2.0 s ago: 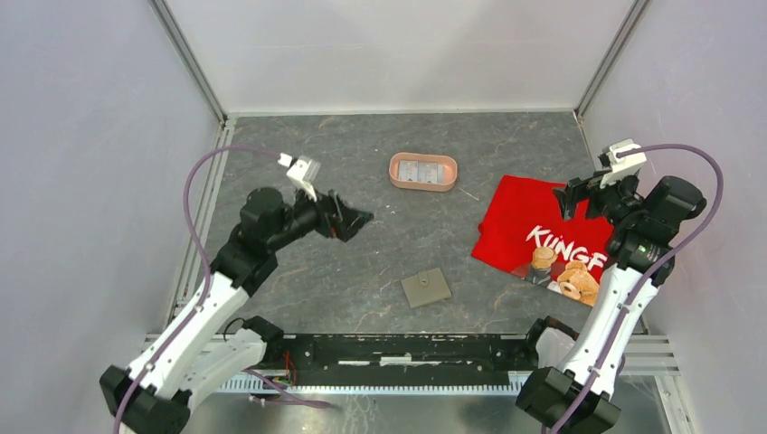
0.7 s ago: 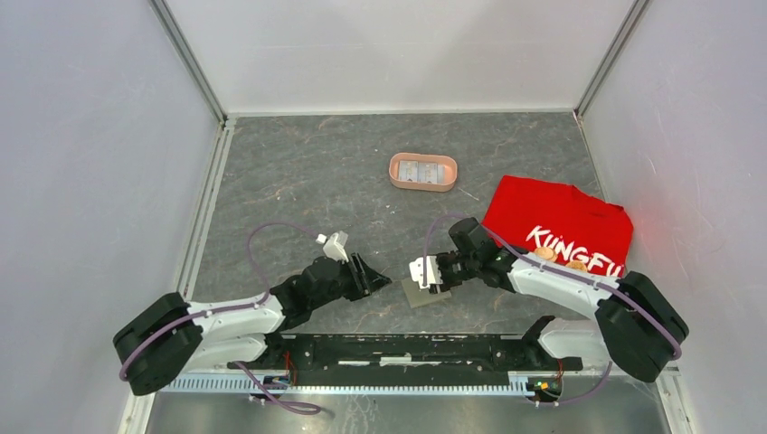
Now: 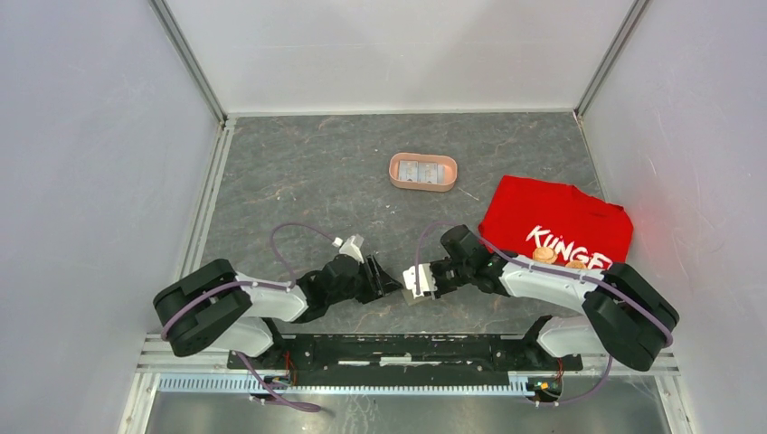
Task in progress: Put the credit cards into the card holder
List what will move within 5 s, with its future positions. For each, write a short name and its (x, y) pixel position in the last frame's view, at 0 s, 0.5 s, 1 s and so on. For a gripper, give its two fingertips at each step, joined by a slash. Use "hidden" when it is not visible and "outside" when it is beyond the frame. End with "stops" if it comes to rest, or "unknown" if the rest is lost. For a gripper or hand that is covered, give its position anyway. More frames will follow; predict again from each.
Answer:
robot's left gripper: (392, 289)/(401, 285) (400, 287)/(406, 285) (402, 286)/(404, 285) (406, 285)/(406, 285) (408, 285)/(408, 285) (409, 287)/(409, 287) (410, 288)/(411, 288) (414, 289)/(414, 289) (417, 289)/(417, 289) (411, 284)/(420, 286) (385, 264)/(404, 275)
robot's right gripper: (423, 284)/(421, 279) (422, 281)/(422, 281) (422, 283)/(419, 273) (420, 279)/(419, 274) (421, 270)/(421, 270) (422, 253)/(422, 253) (431, 243)/(440, 222) (436, 286)/(434, 257) (433, 280)/(429, 268) (435, 278)/(435, 278) (444, 282)/(444, 282)

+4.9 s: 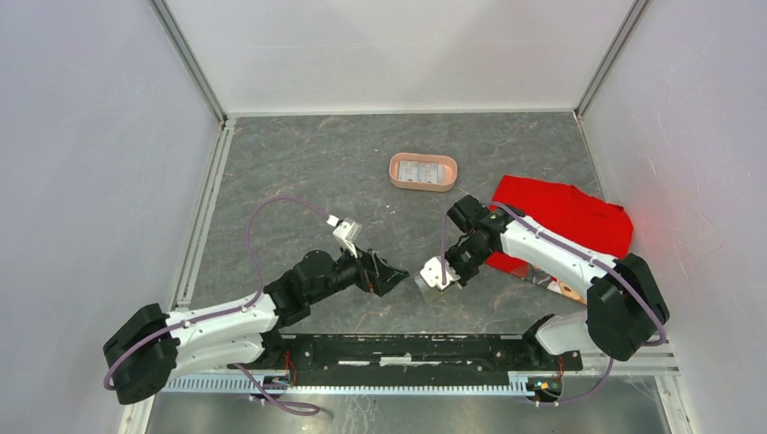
olive card holder: (437, 287) (453, 291) (457, 291) (456, 291) (448, 285) (431, 271) (423, 268) (424, 275) (415, 276) (404, 276) (401, 276)
robot's left gripper: (388, 261)/(407, 272) (391, 274)/(413, 284) (420, 277)/(437, 287) (435, 274)/(446, 279) (427, 278)/(427, 278) (397, 248)/(397, 248) (396, 252)/(396, 252) (407, 254)/(407, 254) (385, 265)/(385, 265) (355, 273)/(361, 271) (350, 270)/(360, 267)
robot's right gripper: (443, 283)/(443, 283) (452, 291)/(452, 291) (452, 290)/(452, 290) (451, 291)/(451, 291) (452, 288)/(452, 288) (454, 277)/(452, 274) (452, 273)/(443, 254) (424, 263)/(424, 259) (427, 271)/(427, 263) (427, 270)/(428, 263) (422, 274)/(423, 271)

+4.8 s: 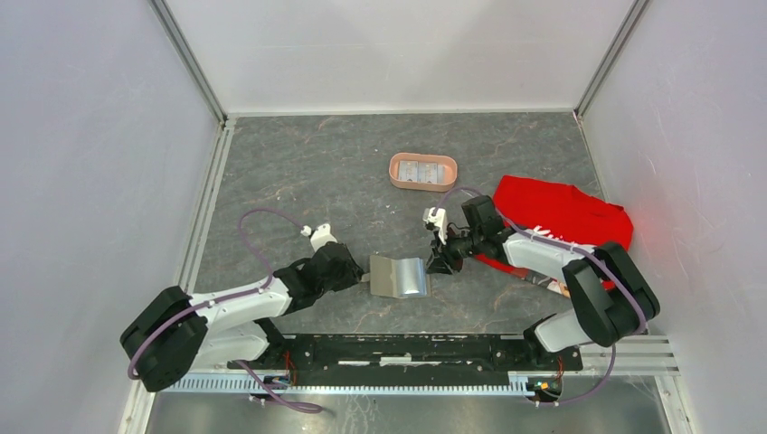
robot's left gripper: (352, 273)/(361, 270) (348, 264)/(358, 261) (372, 251)/(379, 251) (382, 275)/(384, 275) (382, 267)/(389, 267) (386, 270)/(405, 273) (385, 272)/(409, 277) (388, 271)/(411, 275) (392, 269)/(415, 273) stops
robot's right gripper: (425, 270)/(426, 266) (416, 276)/(417, 273) (380, 275)/(380, 274) (381, 272)/(382, 268) (400, 259)/(400, 253) (423, 279)/(423, 273) (420, 273)/(420, 273) (419, 270)/(419, 270) stops

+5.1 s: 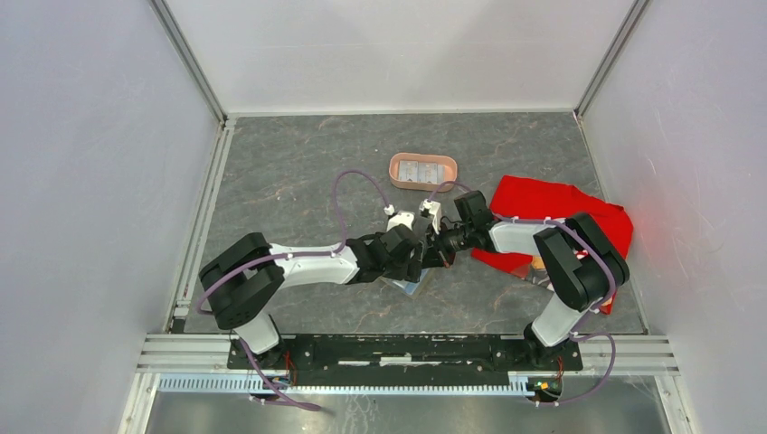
olive card holder: (403, 270) (404, 270) (405, 271) (407, 270) (410, 269) (411, 270) (410, 278) (410, 283) stops
robot's left gripper: (394, 269)/(418, 274) (394, 270)/(417, 275) (394, 271)/(417, 278) (399, 269)/(418, 274) (401, 268)/(414, 272) (410, 276)/(411, 276) (407, 283)/(412, 283) stops
robot's right gripper: (419, 265)/(419, 265) (418, 265)/(418, 265) (418, 263)/(418, 263) (420, 251)/(420, 251) (438, 242)/(439, 240) (433, 278)/(433, 278) (437, 283)/(437, 283) (426, 275)/(426, 275) (412, 273)/(412, 273) (408, 276)/(408, 276) (420, 267)/(420, 266)

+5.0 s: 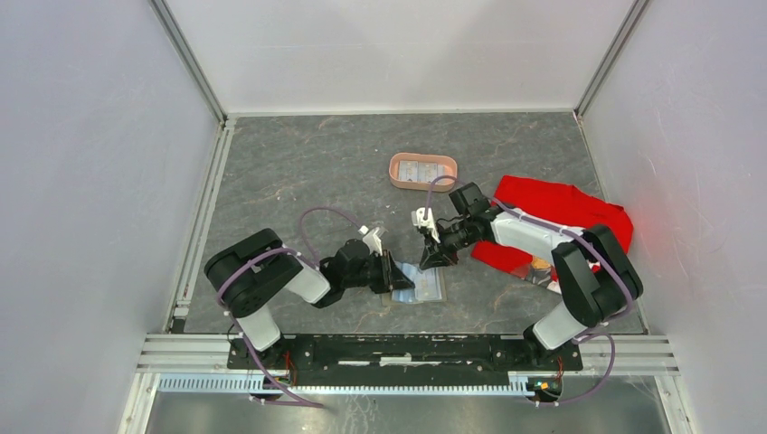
olive card holder: (413, 284) (407, 287) (406, 287) (404, 287) (402, 288) (397, 286) stops
robot's left gripper: (411, 287)/(413, 286) (402, 289)/(404, 288) (398, 289)/(401, 287) (398, 289)/(401, 287) (394, 290)/(401, 285) (379, 279)/(396, 274) (352, 274)/(373, 273) (362, 275)/(378, 279) (361, 271)/(376, 274) (354, 263)/(378, 269) (357, 234)/(383, 238)
robot's right gripper: (420, 267)/(420, 266) (423, 276)/(423, 276) (418, 276)/(418, 276) (404, 280)/(404, 280) (396, 281)/(396, 281) (389, 273)/(389, 273) (388, 272)/(388, 272) (386, 269)/(386, 268) (389, 271)/(389, 270) (391, 273)/(390, 271) (429, 215)/(430, 198)

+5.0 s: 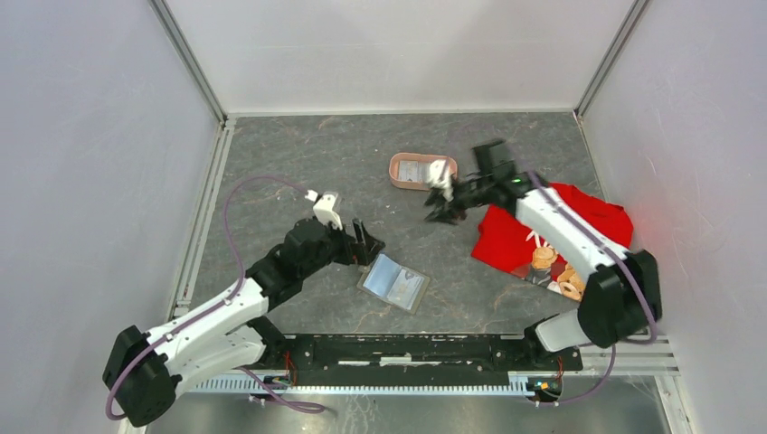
pink tray with cards: (423, 171) (423, 171) (423, 171) (423, 171) (428, 194) (434, 214) stops
robot's left gripper: (356, 238)/(382, 242) (382, 154)/(407, 154) (373, 146)/(394, 142) (370, 158)/(392, 157) (373, 166)/(394, 166) (389, 190)/(403, 189) (418, 193)/(422, 193) (419, 205)/(420, 205) stops
robot's right gripper: (425, 220)/(425, 205) (437, 175)/(446, 160) (418, 169)/(424, 152) (410, 188)/(415, 174) (424, 213)/(424, 208) (435, 235)/(435, 219) (435, 220)/(445, 213) (435, 208)/(449, 205) stops

